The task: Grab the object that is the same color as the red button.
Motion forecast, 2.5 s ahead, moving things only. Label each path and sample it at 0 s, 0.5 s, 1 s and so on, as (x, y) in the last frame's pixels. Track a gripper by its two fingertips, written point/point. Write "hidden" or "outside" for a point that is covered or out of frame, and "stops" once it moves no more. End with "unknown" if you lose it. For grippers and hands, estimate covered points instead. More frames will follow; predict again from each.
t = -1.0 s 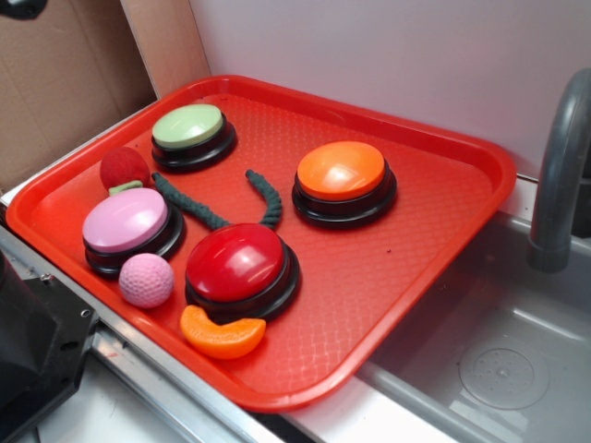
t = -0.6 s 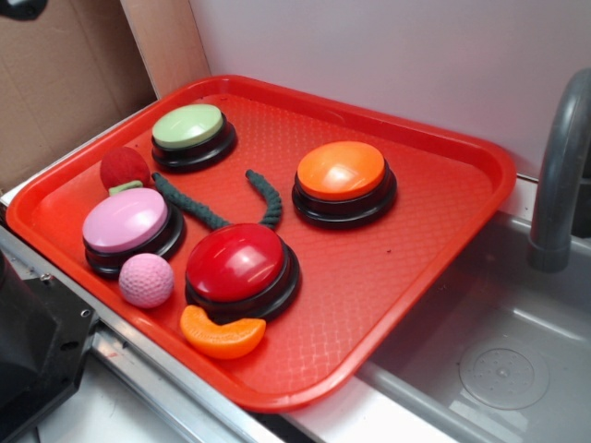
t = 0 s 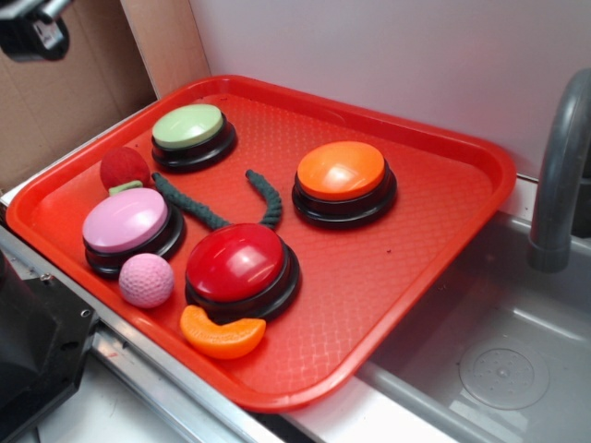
robot's right gripper: outside/(45, 54) outside/(65, 105) (47, 156)/(109, 141) (83, 174)/(143, 159) (98, 185)/(154, 170) (104, 181)/(142, 169)

